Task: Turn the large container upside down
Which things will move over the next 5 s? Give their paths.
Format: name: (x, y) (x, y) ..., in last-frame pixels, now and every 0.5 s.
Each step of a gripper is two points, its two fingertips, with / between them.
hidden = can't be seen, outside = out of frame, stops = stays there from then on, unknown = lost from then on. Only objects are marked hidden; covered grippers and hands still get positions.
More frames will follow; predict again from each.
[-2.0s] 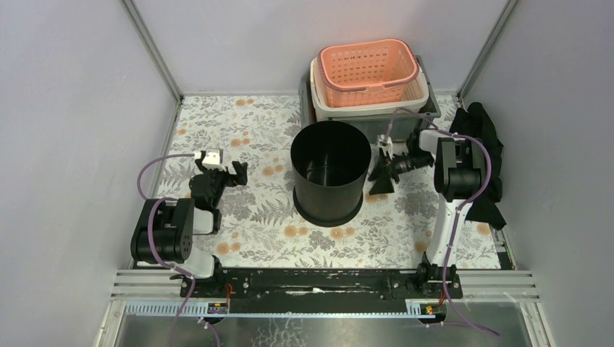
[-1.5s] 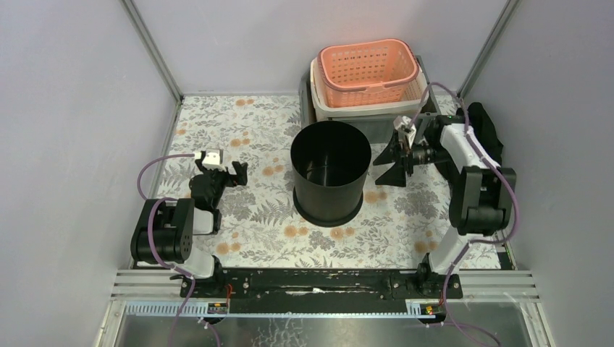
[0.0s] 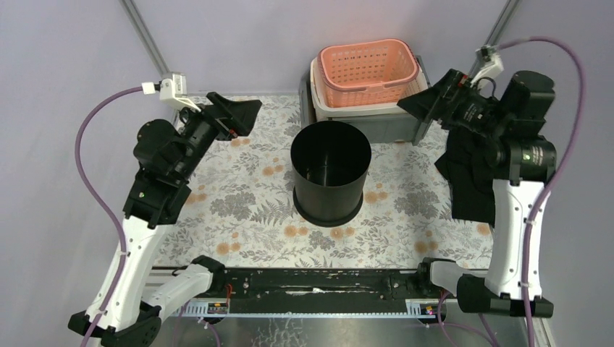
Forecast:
robot's left gripper: (233, 103)/(257, 99) (244, 120)/(266, 116) (260, 147)/(281, 139) (254, 153)/(275, 144) (248, 152)/(270, 141) (251, 156)/(273, 145) (248, 162)/(270, 152) (248, 168)/(270, 159) (246, 174)/(268, 164) stops
robot's right gripper: (399, 101)/(417, 106) (413, 114)/(437, 124) (409, 120)/(432, 135) (401, 127)/(424, 140) (386, 136)/(408, 147) (363, 142)/(386, 146) (320, 148)/(345, 142) (312, 170)/(336, 161) (311, 169)/(335, 161) (292, 182)/(315, 170) (298, 185)/(308, 180)

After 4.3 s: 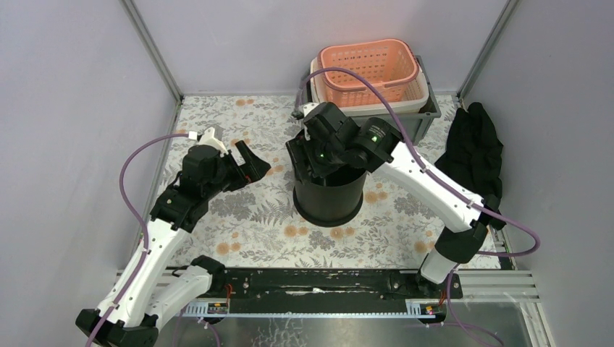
large black bucket: (330, 173) (330, 173) (336, 175) (336, 177) (324, 179) (309, 178) (301, 177) (296, 174) (293, 172) (290, 174) (290, 182)
robot's left gripper: (246, 174)/(268, 164) (245, 174)/(268, 165) (244, 177)/(267, 168) (243, 177)/(266, 168) (241, 180)/(265, 171) (237, 177)/(261, 168) (232, 165)/(256, 156) (234, 164)/(258, 155) (237, 173)/(260, 163) (238, 172)/(260, 163) (235, 164)/(257, 155)
robot's right gripper: (297, 177)/(320, 165) (295, 184)/(311, 176) (303, 183)/(303, 183) (304, 186)/(307, 184) (294, 184)/(294, 184) (290, 170)/(290, 170) (289, 162)/(289, 162) (311, 153)/(311, 153) (314, 149)/(314, 149) (314, 151)/(314, 151) (314, 161)/(314, 161)

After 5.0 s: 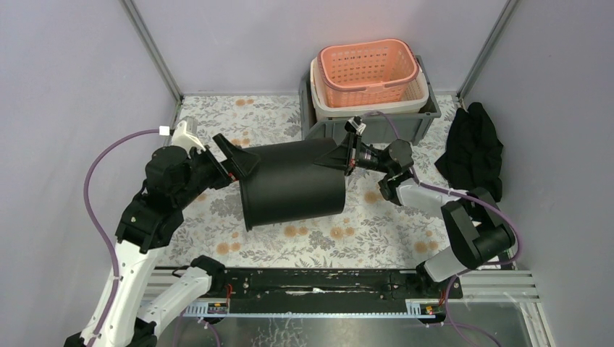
large black bucket: (292, 182) (266, 187) (234, 166) (217, 140) (224, 142) (236, 149) (249, 156) (254, 163) stops
robot's right gripper: (315, 161)/(315, 161) (287, 164)/(287, 164) (259, 146)/(259, 146) (240, 134)/(240, 134) (258, 147)/(254, 154) (275, 166)/(274, 176) (288, 177)/(289, 188) (292, 188)/(298, 198) (302, 201)/(313, 208) (309, 211)/(326, 210) (292, 196)/(309, 187)

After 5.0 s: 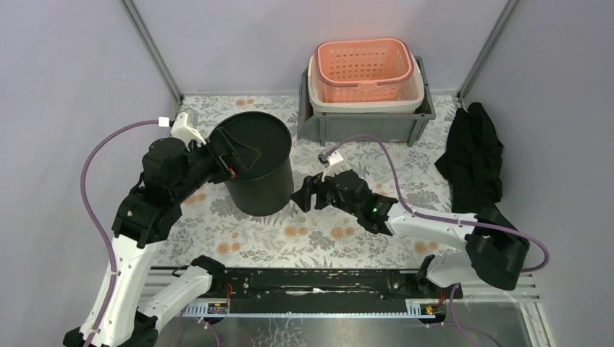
large black bucket: (254, 163) (243, 155) (217, 132) (215, 120) (212, 108) (211, 105) (209, 102) (207, 99) stops
robot's left gripper: (234, 159)/(258, 151) (230, 162)/(253, 156) (227, 170)/(250, 163) (226, 176)/(250, 169) (241, 169)/(265, 159) (247, 159)/(269, 146) (237, 139)/(257, 126) (225, 128)/(244, 113) (218, 130)/(235, 113) (255, 143)/(277, 129) (292, 189)/(319, 185)
robot's right gripper: (291, 196)/(308, 187) (258, 186)/(276, 177) (230, 164)/(248, 159) (231, 147)/(249, 146) (258, 153)/(279, 152) (306, 198)/(325, 195) (317, 214)/(335, 210) (326, 229)/(342, 225) (330, 239)/(346, 234) (336, 248)/(353, 242) (345, 258)/(363, 254)

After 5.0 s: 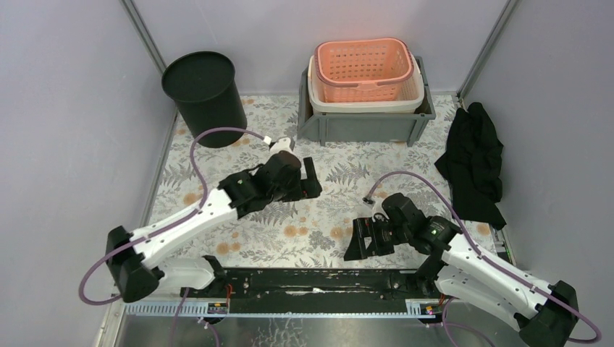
robot's left gripper: (292, 190)/(319, 186) (275, 203)/(301, 199) (256, 206)/(281, 200) (261, 178)/(288, 171) (282, 99)/(310, 89) (297, 85)/(324, 76) (292, 80)/(317, 70) (301, 84)/(324, 75) (298, 84)/(321, 74) (298, 81)/(320, 70) (286, 92)/(309, 81)
robot's right gripper: (345, 258)/(364, 254) (341, 251)/(360, 252) (326, 224)/(346, 223) (329, 195)/(351, 187) (339, 116)/(371, 112) (388, 77)/(415, 82) (408, 75)/(431, 82) (400, 69)/(422, 76) (394, 68)/(416, 76) (391, 63)/(411, 71) (401, 68)/(404, 70)

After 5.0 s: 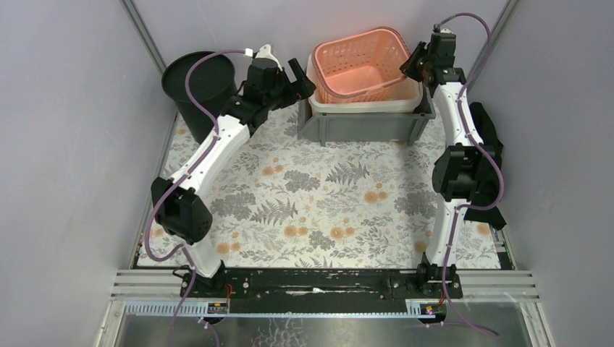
pink perforated basket: (361, 66) (359, 64) (357, 49) (355, 79) (352, 149) (357, 178) (346, 176) (336, 175) stops
robot's left gripper: (285, 93)/(307, 82) (274, 95)/(296, 84) (261, 89)/(284, 76) (237, 82)/(261, 69) (246, 127)/(270, 116) (248, 154)/(271, 144) (248, 168)/(271, 157) (252, 167)/(274, 156) (268, 170)/(291, 161) (279, 170)/(303, 163) (282, 173)/(306, 166)
robot's right gripper: (401, 68)/(404, 70) (398, 66)/(402, 68) (401, 41)/(404, 44) (406, 84)/(409, 87) (398, 156)/(402, 158) (404, 178)/(408, 180) (390, 174)/(394, 176) (376, 169)/(385, 174) (370, 158)/(394, 167) (386, 143)/(390, 144) (380, 153)/(384, 155)

